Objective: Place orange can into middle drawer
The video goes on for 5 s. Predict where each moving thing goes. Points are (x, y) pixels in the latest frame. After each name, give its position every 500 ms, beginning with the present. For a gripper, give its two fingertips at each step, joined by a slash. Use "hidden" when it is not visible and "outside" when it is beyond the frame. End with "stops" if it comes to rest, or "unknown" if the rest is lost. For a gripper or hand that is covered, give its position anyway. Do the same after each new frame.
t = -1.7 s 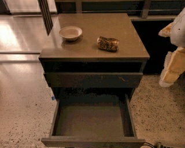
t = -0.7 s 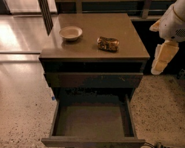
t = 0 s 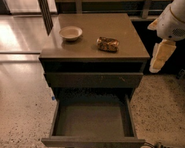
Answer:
robot gripper: (153, 71)/(148, 28) (152, 70)/(147, 27) (147, 63)/(143, 20) (140, 55)/(137, 11) (131, 46)/(127, 3) (124, 50)/(120, 9) (119, 52)/(114, 14) (115, 54)/(110, 17) (113, 53)/(108, 19) (111, 52)/(107, 20) (110, 54)/(104, 24)

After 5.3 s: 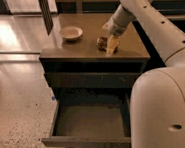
orange can: (108, 44) (108, 45) (108, 45) (109, 45) (110, 46) (110, 46) (112, 45) (111, 46) (112, 48) (111, 50) (112, 52)
robot gripper: (109, 55)/(103, 28) (108, 54)/(103, 34) (106, 53)/(104, 40) (107, 52)/(105, 41) (108, 52)/(105, 42) (107, 53)/(105, 42) (108, 52)/(106, 40) (108, 53)/(105, 41) (108, 55)/(106, 43) (107, 57)/(104, 45) (108, 60)/(106, 47)

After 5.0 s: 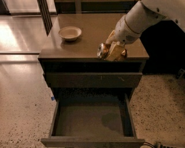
orange can: (112, 52) (112, 53) (112, 53) (113, 56) (116, 61) (114, 67) (111, 73) (111, 74) (110, 77) (110, 79) (110, 81)
robot gripper: (108, 60)/(106, 47) (108, 61)/(105, 48) (108, 62)/(105, 49) (109, 64)/(106, 51) (111, 69)/(108, 55) (109, 75)/(106, 61) (107, 82)/(104, 67) (107, 83)/(103, 68) (106, 86)/(102, 72) (106, 87)/(102, 73) (105, 89)/(102, 75)

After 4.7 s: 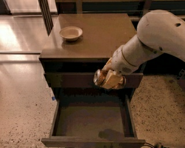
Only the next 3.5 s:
orange can: (110, 79) (109, 81) (109, 83) (109, 86) (108, 89) (107, 90) (107, 91) (107, 89)
robot gripper: (106, 88)/(102, 73) (105, 90)/(101, 75) (104, 92)/(101, 77) (104, 95)/(101, 80) (104, 98)/(100, 83) (102, 99)/(99, 84) (102, 99)/(99, 84) (102, 98)/(99, 83)

